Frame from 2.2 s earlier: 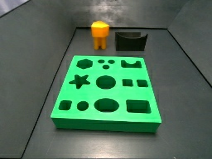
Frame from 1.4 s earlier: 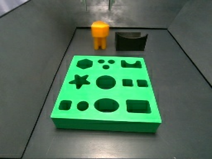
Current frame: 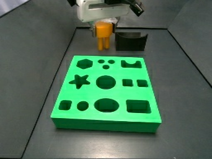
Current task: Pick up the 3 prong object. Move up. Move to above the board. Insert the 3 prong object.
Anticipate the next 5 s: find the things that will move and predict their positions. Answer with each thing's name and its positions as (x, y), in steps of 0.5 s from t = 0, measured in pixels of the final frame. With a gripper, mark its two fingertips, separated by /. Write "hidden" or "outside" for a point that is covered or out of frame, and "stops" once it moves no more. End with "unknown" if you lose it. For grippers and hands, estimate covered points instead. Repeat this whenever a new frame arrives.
orange three-prong object: (104, 35) (104, 35) (104, 35) (104, 35) (104, 35) (104, 35) (105, 34) (106, 34) (104, 22) (99, 8) (95, 0)
gripper: (113, 33)/(96, 37) (115, 35)/(96, 37) (115, 37)/(96, 36) (115, 38)/(98, 34) (114, 39)/(98, 34) (110, 37)/(102, 35) (111, 36)/(104, 34) (112, 36)/(105, 34) (112, 24)/(105, 22) (106, 9)/(97, 8) outside

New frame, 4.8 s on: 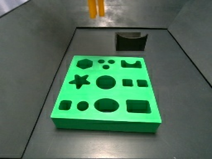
orange three-prong object: (95, 0) hidden hidden hidden hidden (112, 0) (118, 0) stops

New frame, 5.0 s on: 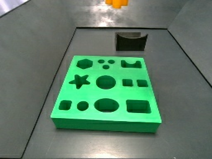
orange three-prong object: (119, 0) (119, 0) (120, 1) (121, 8) (117, 20) (111, 34) (109, 43) (107, 45) (106, 48) (105, 55) (104, 60)
gripper: outside outside outside (131, 8)/(115, 7) (124, 22)/(110, 21) (118, 35)/(105, 35) (117, 44)/(104, 44) (115, 47)/(103, 47) (113, 49)/(100, 49) (111, 56)/(99, 56) (111, 61)/(99, 61)

